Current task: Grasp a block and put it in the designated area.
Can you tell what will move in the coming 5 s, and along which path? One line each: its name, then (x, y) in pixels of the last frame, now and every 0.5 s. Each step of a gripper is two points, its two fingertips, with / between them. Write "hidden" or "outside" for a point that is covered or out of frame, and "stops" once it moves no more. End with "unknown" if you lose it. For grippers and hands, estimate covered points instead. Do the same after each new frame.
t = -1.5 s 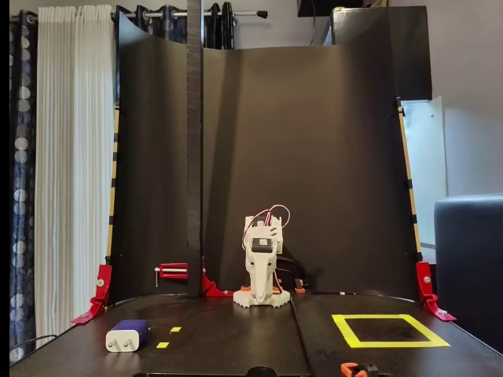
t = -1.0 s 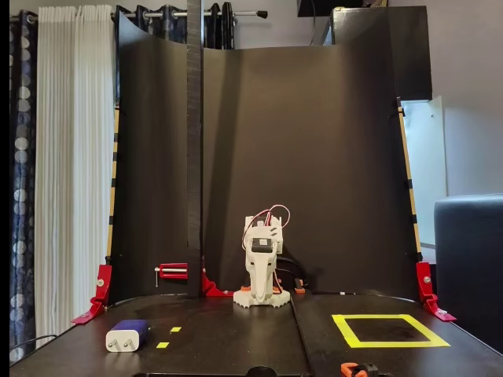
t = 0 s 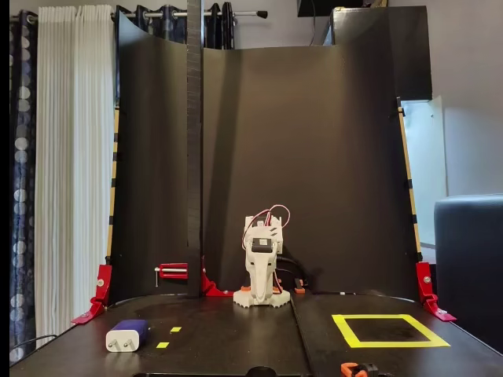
gripper: (263, 304)/(263, 304) (263, 304)/(263, 304) (263, 304)/(263, 304) (263, 304)/(263, 304) (263, 304)/(263, 304) (263, 304)/(263, 304) (262, 306)/(262, 306) (245, 276)/(245, 276) (230, 276)/(230, 276) (209, 272)/(209, 272) (182, 276)/(182, 276)

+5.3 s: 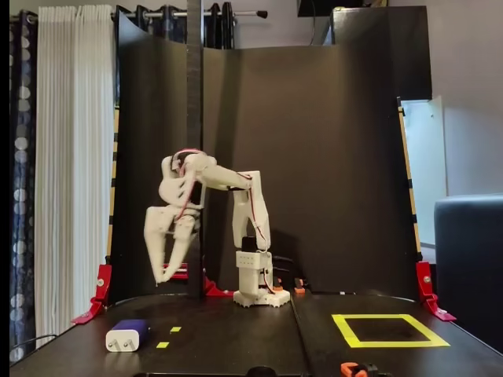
blue and white charger block: (127, 335) (127, 335) (127, 335) (127, 335) (127, 335) (127, 335) (126, 335) (129, 330) (141, 317) (154, 304) (194, 304)
gripper: (163, 283)/(163, 283) (128, 299)/(128, 299) (109, 313)/(117, 315) (108, 316)/(145, 323) (112, 329)/(151, 333) (112, 343)/(153, 347) (107, 350)/(138, 353) (107, 350)/(137, 353) (124, 321)/(154, 324) (136, 307)/(166, 309) (173, 313)/(204, 315)

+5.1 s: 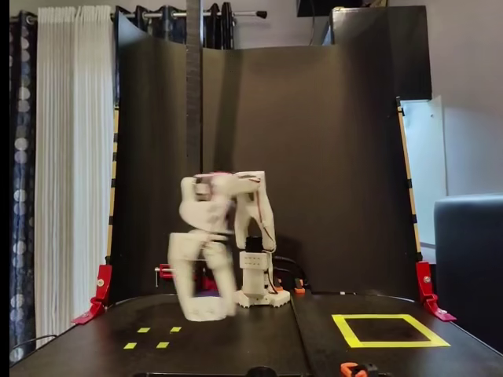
blue and white charger block: (206, 306) (274, 302) (327, 293) (358, 290) (371, 293) (375, 316) (374, 320) stops
gripper: (189, 317)/(221, 319) (257, 313)/(289, 313) (310, 305)/(341, 304) (342, 299)/(371, 299) (356, 301)/(383, 299) (361, 323)/(388, 323) (361, 330)/(387, 330) (360, 329)/(395, 330) (359, 326)/(401, 327) (355, 291)/(397, 288) (352, 288)/(377, 286)

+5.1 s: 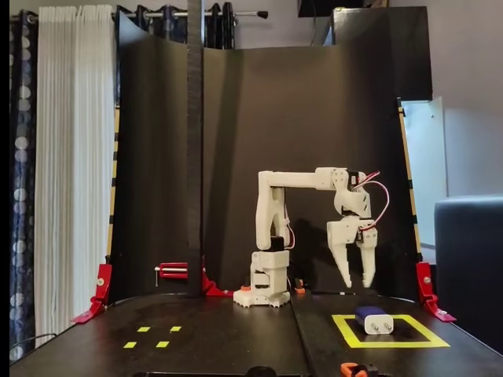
gripper: (351, 288)/(366, 287) (352, 285)/(352, 285) (339, 273)/(339, 273) (310, 245)/(310, 245) (291, 235)/(291, 235) (281, 233)/(281, 233) (276, 255)/(276, 255) (271, 267)/(272, 266) (268, 283)/(268, 282) (267, 298)/(267, 298) (266, 304)/(266, 304)

